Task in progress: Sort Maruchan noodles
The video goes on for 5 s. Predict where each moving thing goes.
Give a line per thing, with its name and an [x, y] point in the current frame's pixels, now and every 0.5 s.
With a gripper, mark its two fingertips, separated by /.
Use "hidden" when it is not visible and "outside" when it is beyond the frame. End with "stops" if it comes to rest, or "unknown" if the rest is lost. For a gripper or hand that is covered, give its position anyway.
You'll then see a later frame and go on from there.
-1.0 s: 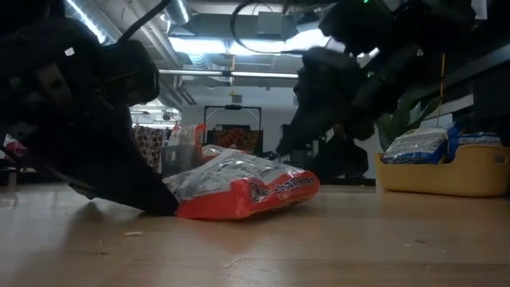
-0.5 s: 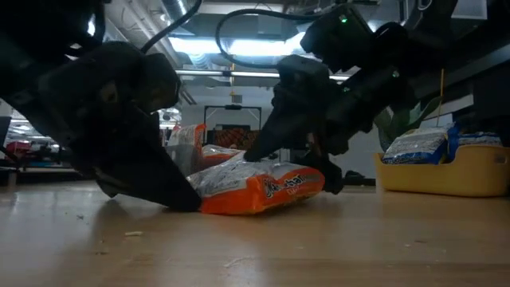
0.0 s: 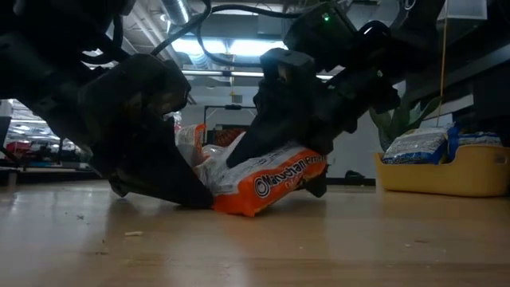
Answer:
orange Maruchan noodle packet: [259, 175] [233, 131] [218, 96] [235, 108] [228, 128] [225, 131] [224, 136] [226, 140] stops
robot's left gripper: [201, 214]/[201, 214] [196, 155]/[196, 155] [189, 54]/[189, 54] [189, 53]/[189, 53] [189, 55]/[189, 55] [188, 56]/[188, 56] [188, 56]/[188, 56] [187, 58]/[187, 58] [187, 59]/[187, 59] [187, 59]/[187, 59] [193, 48]/[193, 48]
robot's right gripper: [233, 165]/[247, 198] [212, 133]/[218, 151] [206, 86]/[211, 96] [225, 101]/[229, 107] [212, 121]/[217, 128] [203, 130]/[207, 138] [202, 125]/[212, 137] [211, 116]/[223, 125] [228, 131]/[235, 133] [215, 130]/[218, 132] [223, 97]/[226, 98]

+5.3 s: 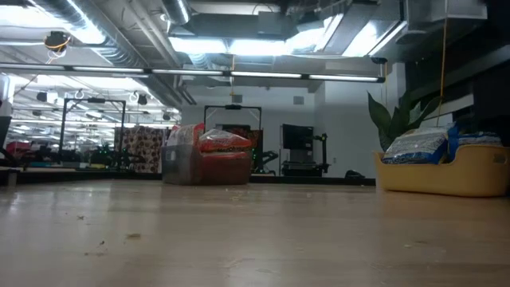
robot's left gripper: outside outside [142, 6]/[142, 6] [133, 81]/[133, 81] [137, 83]/[137, 83] stops
robot's right gripper: outside/[240, 3] outside [395, 39]/[393, 45] [388, 86]/[388, 91] [388, 90]/[387, 95] stops

